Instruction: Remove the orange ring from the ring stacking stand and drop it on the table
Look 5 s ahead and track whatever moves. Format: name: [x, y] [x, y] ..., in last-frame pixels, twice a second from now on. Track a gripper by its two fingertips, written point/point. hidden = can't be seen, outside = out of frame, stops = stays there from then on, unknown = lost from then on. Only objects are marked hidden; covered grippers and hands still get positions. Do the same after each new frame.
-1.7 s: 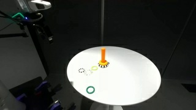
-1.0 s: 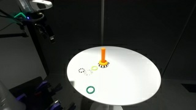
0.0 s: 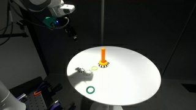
gripper: [76, 41]/[71, 38] [85, 44]/[81, 40] [88, 45]/[84, 42] [88, 47]/[85, 43] [92, 53]/[88, 49] [96, 56]/[92, 52] [99, 58]/[96, 54] [100, 61]/[97, 57] [102, 63]/[99, 59] [103, 64]/[100, 60] [103, 64]/[100, 60]

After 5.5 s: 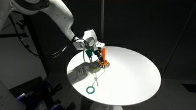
orange ring: [103, 63] [104, 62] [105, 62] [106, 57] [106, 53] [104, 52] [102, 51] [102, 51] [102, 51] [104, 48] [105, 48]
orange stacking stand with striped base: [104, 59] [104, 59] [105, 58] [106, 55] [106, 52] [104, 51] [103, 51] [103, 52] [102, 52] [105, 49] [105, 51]
gripper: [103, 64]/[100, 60] [104, 64]/[102, 60] [105, 63]/[103, 60] [106, 58]/[104, 55] [106, 54]/[104, 52] [103, 53]/[102, 51] [102, 52]/[100, 50] [103, 52]/[102, 49] [100, 53]/[99, 51] [105, 47]/[103, 45] [104, 50]/[102, 47]

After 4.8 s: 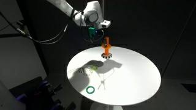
orange ring: [106, 46] [103, 51] [108, 46] [104, 51] [102, 52] [102, 52] [103, 51] [103, 50] [103, 46] [101, 46] [98, 58]
orange stacking stand with striped base: [107, 49] [103, 54] [108, 49] [104, 55] [102, 57] [102, 59] [103, 61] [103, 62] [103, 64] [103, 64] [103, 66]
lime green ring: [94, 68] [94, 68] [94, 68] [94, 68] [94, 68] [92, 67] [88, 67] [85, 66] stops
gripper: [106, 47]/[104, 44] [103, 52]/[101, 49] [108, 47]/[106, 44] [103, 52]/[102, 49] [101, 53]/[100, 51] [101, 52]/[100, 50] [102, 52]/[101, 50] [103, 51]/[101, 49] [103, 47]/[102, 45] [101, 47]/[99, 45] [100, 48]/[98, 45]

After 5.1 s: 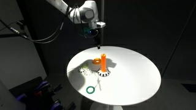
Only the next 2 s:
gripper: [99, 49]/[97, 46] [97, 50]/[94, 47] [97, 47]/[92, 45] [95, 42]/[89, 39] [92, 38]/[86, 35]

